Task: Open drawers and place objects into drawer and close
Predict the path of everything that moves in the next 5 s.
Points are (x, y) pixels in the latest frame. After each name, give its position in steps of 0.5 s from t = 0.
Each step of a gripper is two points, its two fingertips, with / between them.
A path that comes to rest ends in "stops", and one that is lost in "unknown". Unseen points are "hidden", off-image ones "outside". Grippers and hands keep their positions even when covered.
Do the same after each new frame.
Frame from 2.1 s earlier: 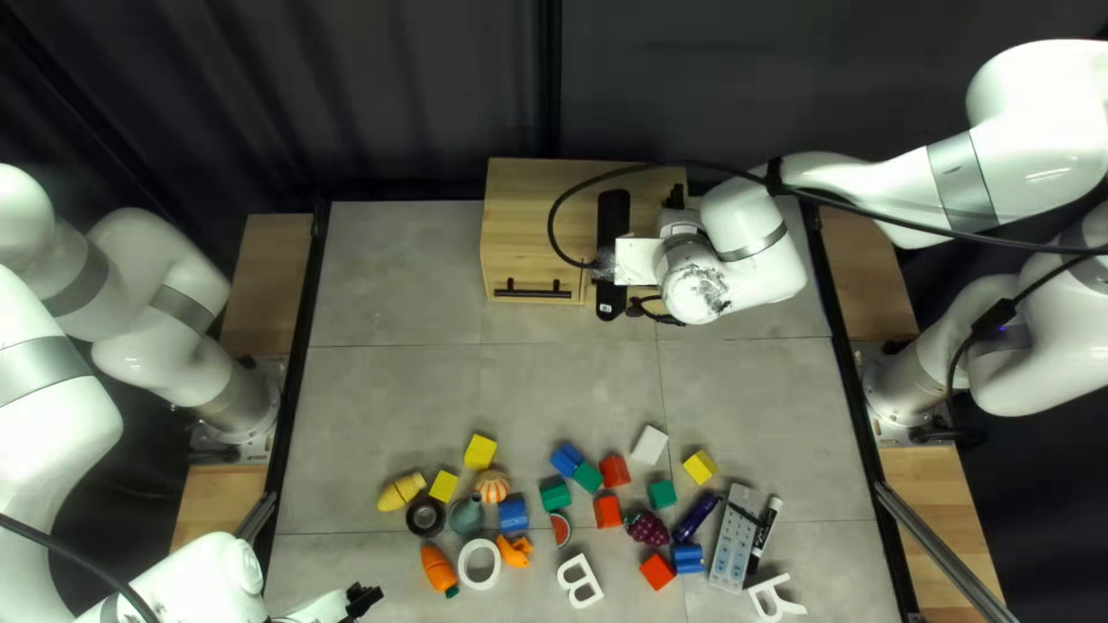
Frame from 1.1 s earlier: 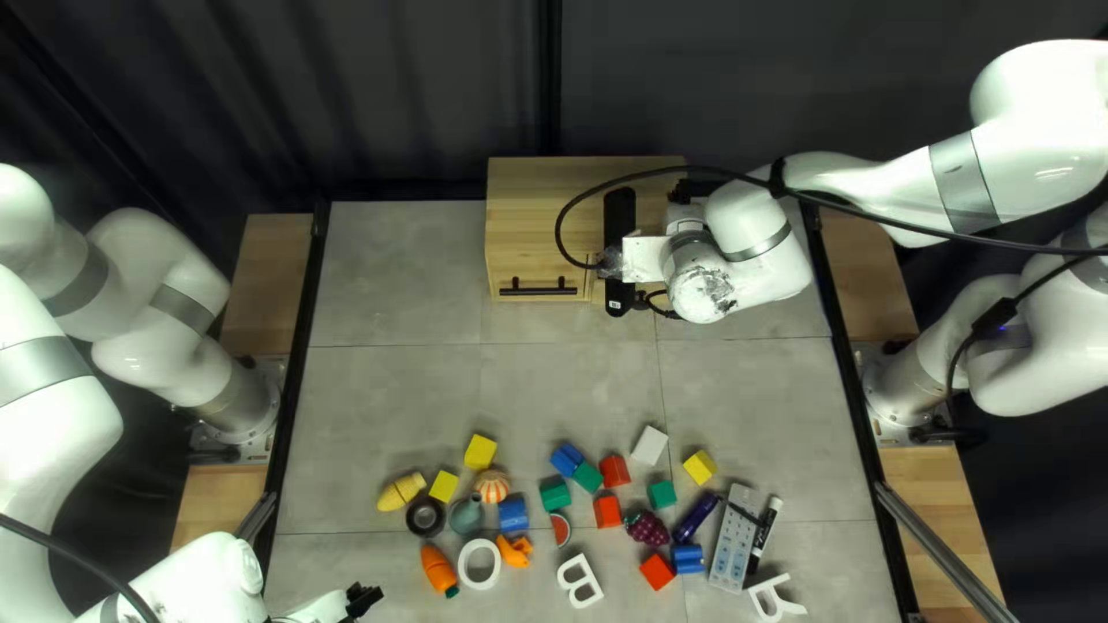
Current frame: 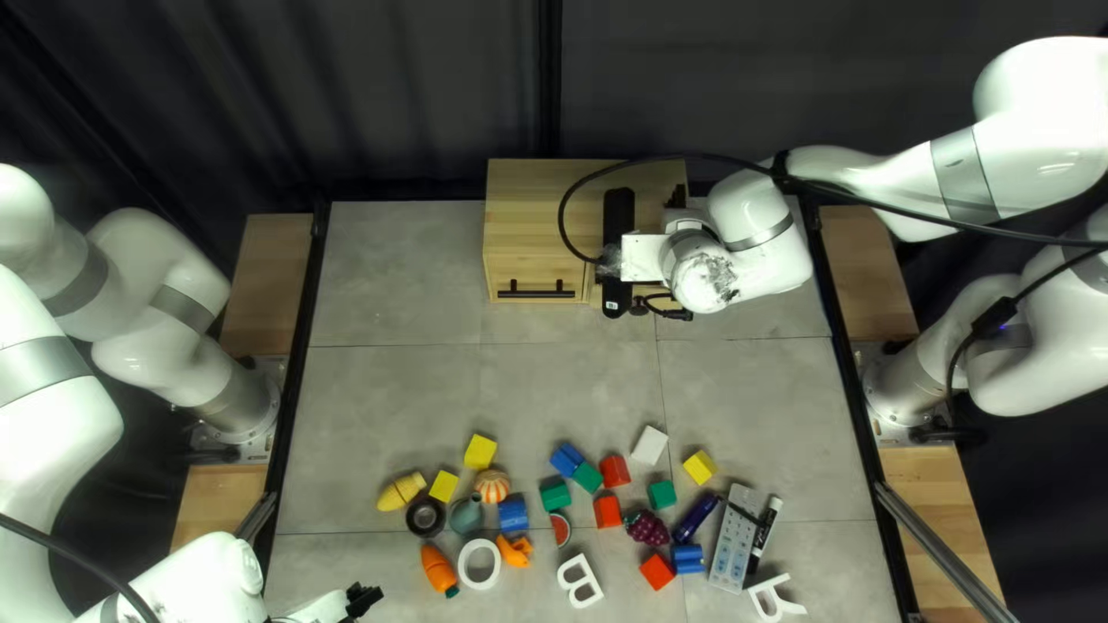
right gripper: (670, 215)/(668, 280) (667, 209)/(665, 278) (665, 233)/(660, 299) (664, 256)/(656, 321) (663, 280)/(651, 343) (660, 275)/(656, 337) (658, 270)/(659, 331) (656, 265)/(658, 324) (651, 260)/(653, 319) (646, 258)/(648, 317) (641, 261)/(643, 320)

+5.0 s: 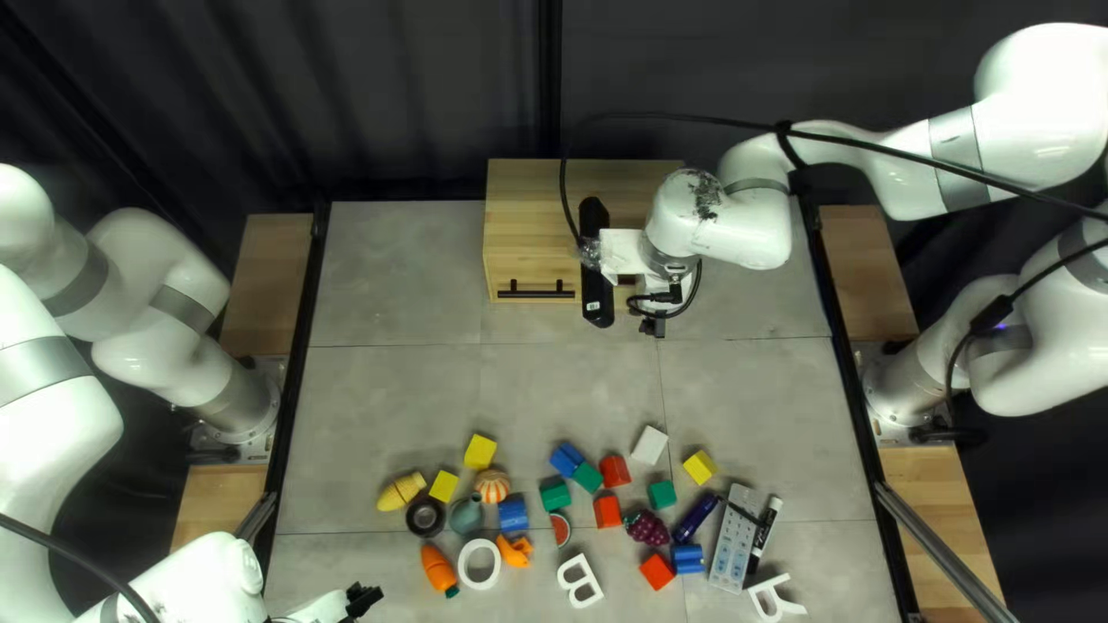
right gripper: (641, 261)/(642, 320) (638, 263)/(640, 321) (637, 265)/(638, 322) (636, 265)/(638, 322) (635, 265)/(637, 322) (635, 265)/(637, 322) (636, 265)/(637, 324) (639, 272)/(639, 329) (639, 275)/(639, 334) (639, 281)/(639, 340) (639, 291)/(639, 350)

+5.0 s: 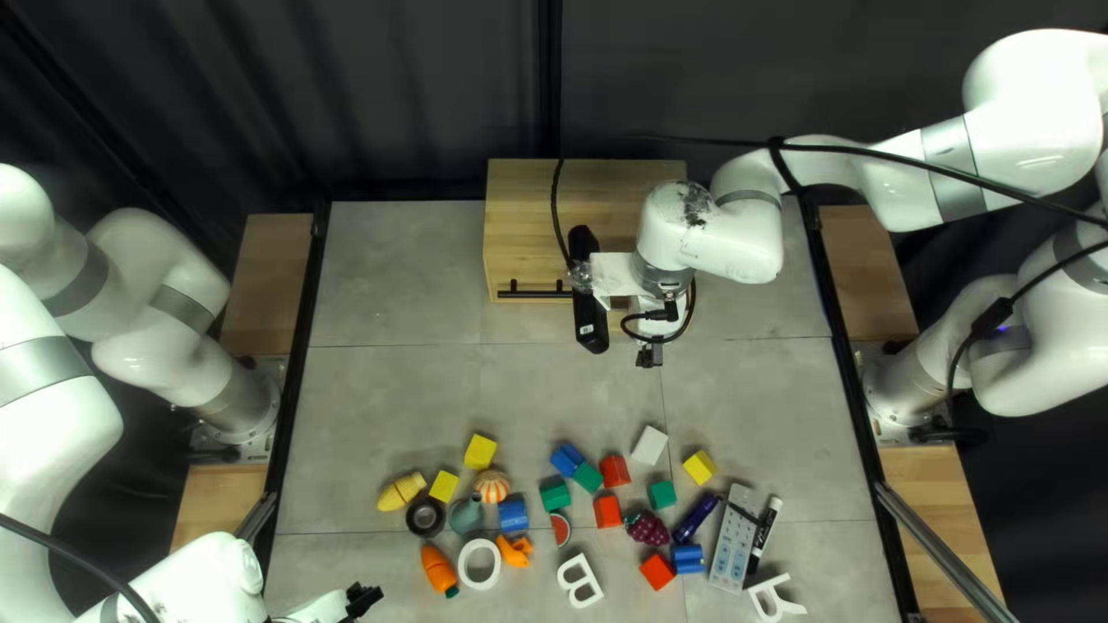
small wooden drawer with black knob: (635, 277) (635, 282) (635, 282) (635, 283) (635, 286) (635, 290) (635, 293) stops
right gripper: (639, 291)/(639, 350) (641, 298)/(641, 356) (643, 294)/(643, 353) (643, 294)/(643, 352) (639, 302)/(639, 360) (638, 304)/(638, 363) stops

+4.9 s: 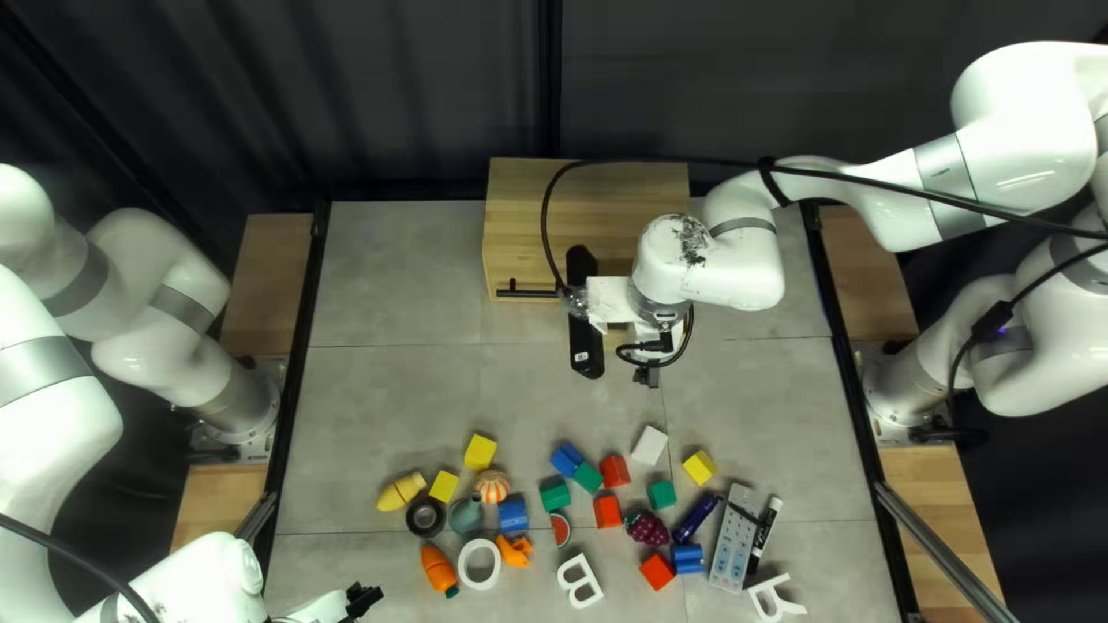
right gripper: (635, 310)/(635, 369) (635, 312)/(635, 371) (635, 315)/(635, 374) (635, 319)/(635, 378) (635, 323)/(635, 382) (635, 326)/(635, 385) (636, 329)/(636, 388) (640, 314)/(639, 374) (648, 261)/(645, 327) (645, 237)/(639, 303) (658, 234)/(652, 301)

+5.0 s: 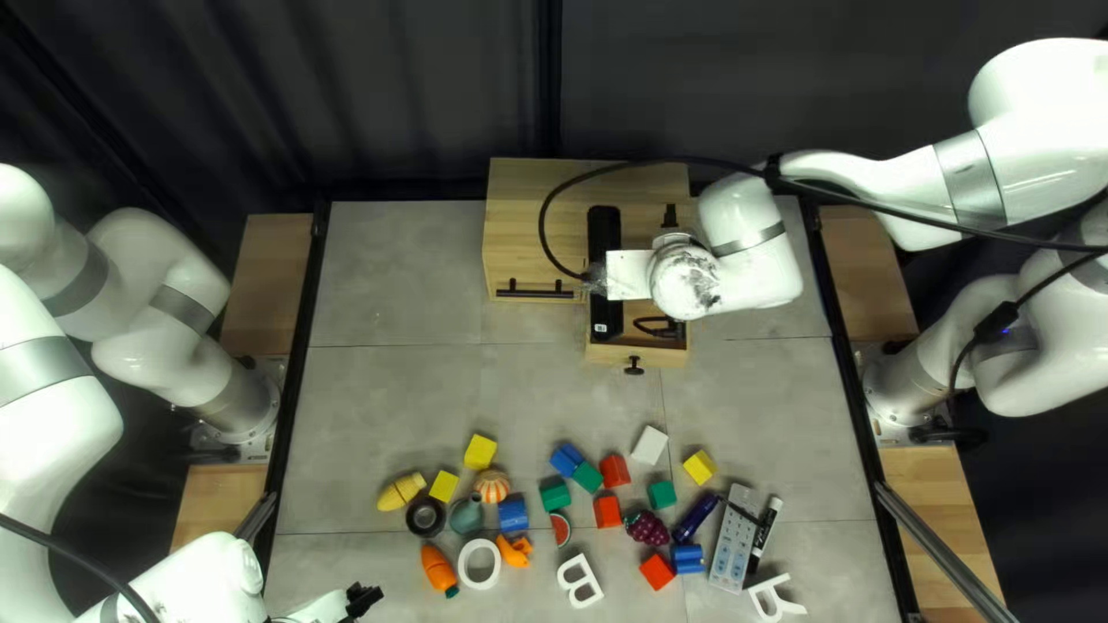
right gripper: (660, 234)/(654, 301) (660, 232)/(654, 299) (661, 230)/(656, 298) (663, 225)/(660, 291) (663, 223)/(663, 289) (665, 219)/(665, 285) (667, 213)/(668, 279) (667, 210)/(670, 276) stops

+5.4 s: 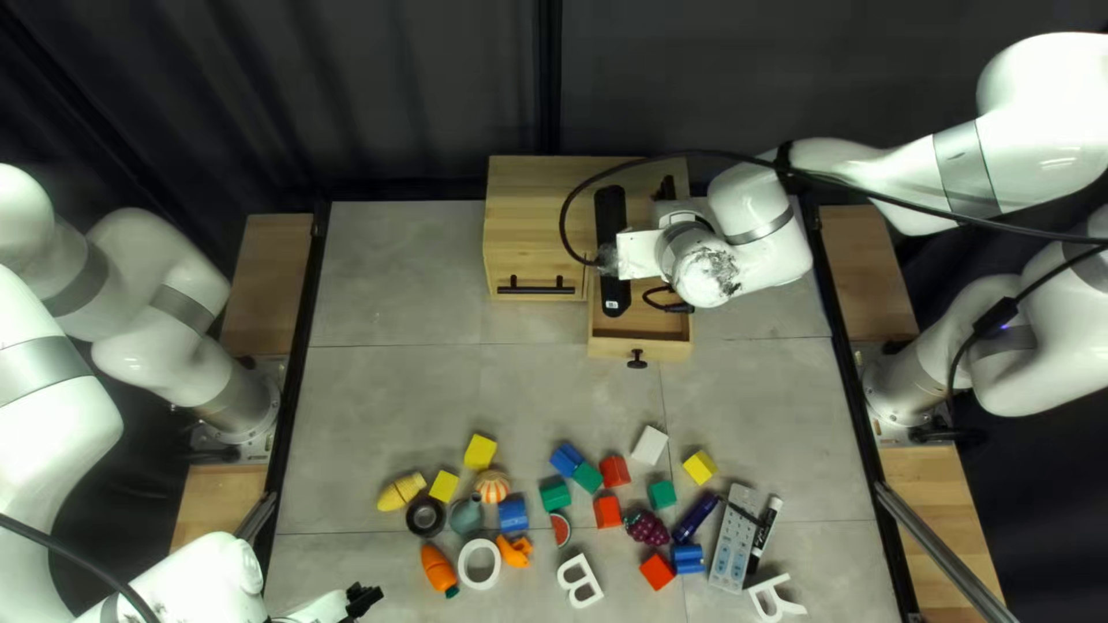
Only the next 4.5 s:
right gripper: (660, 204)/(663, 272) (655, 209)/(658, 277) (649, 208)/(653, 277) (659, 225)/(651, 291) (668, 242)/(649, 305) (672, 335)/(694, 409) (679, 376)/(708, 450) (692, 424)/(727, 492) (704, 473)/(746, 534) (712, 500)/(757, 557)

